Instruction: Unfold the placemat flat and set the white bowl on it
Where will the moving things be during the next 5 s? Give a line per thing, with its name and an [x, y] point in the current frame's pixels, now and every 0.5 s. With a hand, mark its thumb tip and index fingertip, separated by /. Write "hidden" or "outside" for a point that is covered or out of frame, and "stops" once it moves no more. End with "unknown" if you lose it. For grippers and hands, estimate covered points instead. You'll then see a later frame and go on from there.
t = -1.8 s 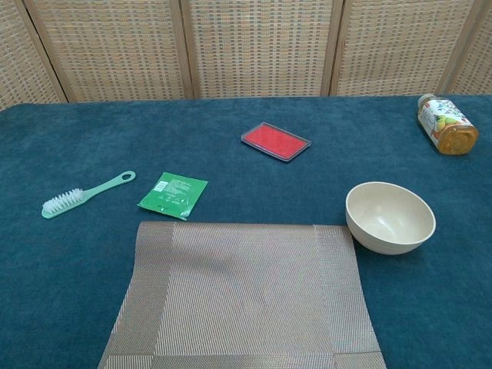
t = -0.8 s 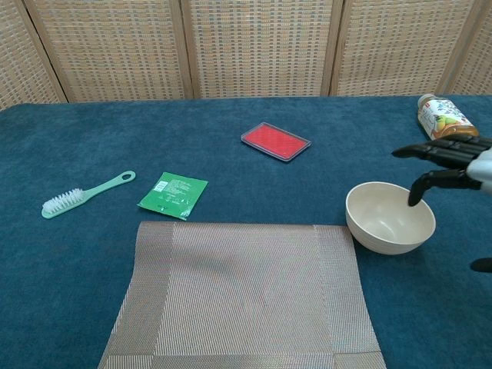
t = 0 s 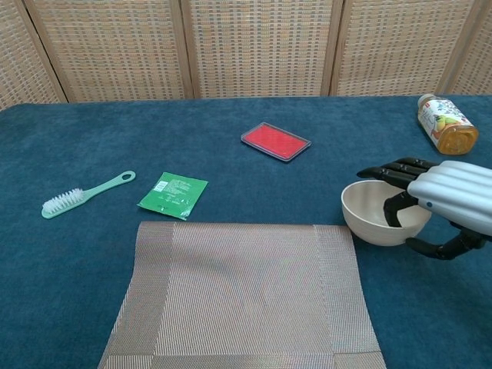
white bowl: [386, 212] [420, 163] [463, 147] [489, 165] [490, 175] stops
left robot hand: outside outside outside outside outside [0, 314]/[25, 258] [32, 367]/[84, 341] [75, 367]/[122, 361] [98, 367]/[141, 363] [110, 367]/[151, 361] [114, 367]/[148, 365]
right robot hand: [408, 241]/[397, 228] [445, 184]/[438, 167] [465, 153]/[460, 135] outside outside outside outside outside outside outside outside

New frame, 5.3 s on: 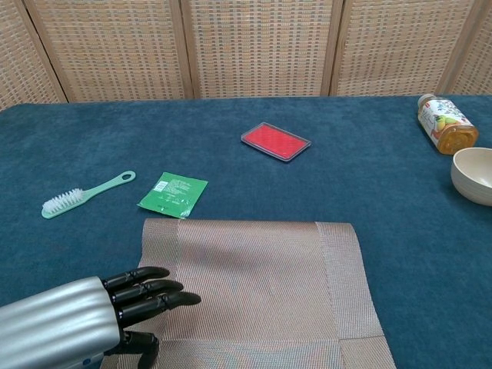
taupe woven placemat: [251, 297] [252, 296] [254, 294] [249, 286] [243, 267] [244, 243] [248, 264] stops
left robot hand: [114, 367]/[142, 367] [118, 367]/[134, 367] [131, 357]/[141, 359] [156, 264]/[164, 266] [169, 144]/[176, 142] [148, 99]/[155, 94] [125, 93]/[121, 20] outside outside outside outside
right robot hand: outside outside outside outside outside outside outside [490, 258]/[424, 178] [462, 356]/[351, 286] [417, 365]/[311, 316] [392, 361]/[292, 311]

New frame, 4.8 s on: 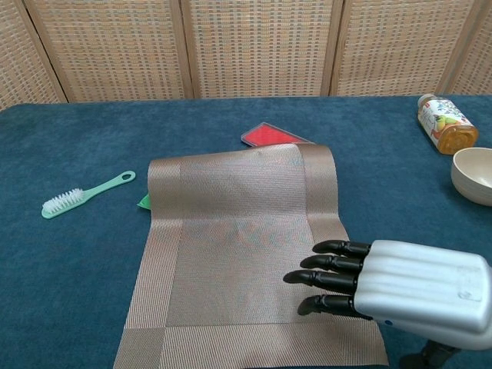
taupe woven placemat: [248, 264] [248, 262] [242, 258] [243, 266] [276, 278] [349, 272] [359, 254] [359, 247] [359, 243] stops
left robot hand: outside outside outside outside outside outside outside outside outside [46, 167]/[82, 85] [112, 213]/[169, 148]
right robot hand: [401, 363]/[300, 312] [379, 359]/[281, 310] [335, 321]/[274, 291] [323, 305]/[316, 314] [363, 310]/[360, 321] [457, 268]/[446, 267] [455, 213]/[444, 211] outside outside outside outside

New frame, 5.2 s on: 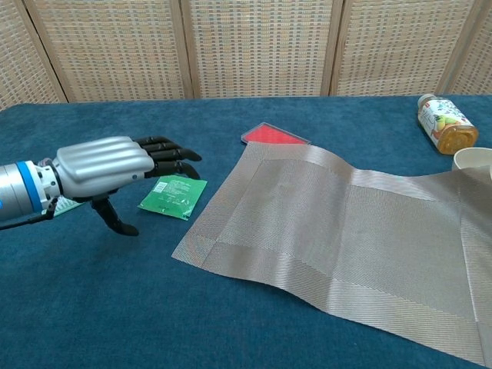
taupe woven placemat: [359, 243] [359, 243] [359, 243] [361, 242] [363, 241] [363, 241] [364, 241] [361, 243] [339, 251] [280, 266] [240, 276]
left robot hand: [136, 232]/[198, 178] [158, 246]/[222, 195] [171, 250]/[234, 206] [183, 248]/[239, 214] [195, 242]/[241, 218] [198, 244]/[230, 228] [202, 244]/[216, 240] [200, 239]/[208, 238] [159, 245]/[170, 243] [85, 265]/[100, 262] [33, 297]/[52, 294]

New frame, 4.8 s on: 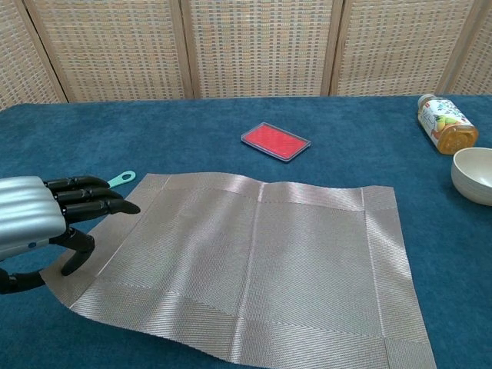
white bowl: [490, 176] [490, 176] [490, 176] [490, 176] [490, 176] [490, 176] [490, 177] [476, 155] [399, 153] [291, 199] [256, 238]
taupe woven placemat: [250, 269] [224, 287] stops
left robot hand: [45, 277]/[65, 273] [15, 327]/[33, 325] [4, 324]/[92, 270] [0, 193]/[57, 110] outside outside outside outside outside outside outside
right robot hand: outside outside outside outside outside [490, 211]/[490, 169] [490, 203]/[490, 180] [478, 189]/[490, 174] [416, 190]/[429, 174] [325, 230]/[329, 211] [294, 265]/[295, 249]

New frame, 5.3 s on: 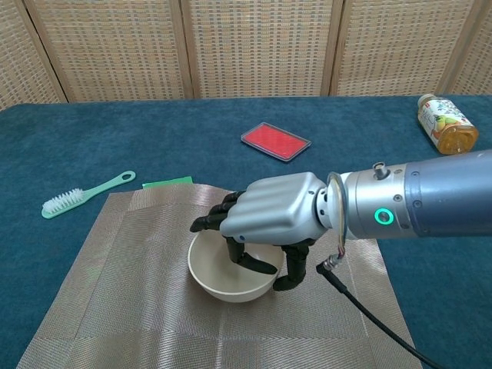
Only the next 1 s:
right robot hand: [275, 287]/[275, 271] [284, 294]/[241, 274] [321, 271]/[211, 212]

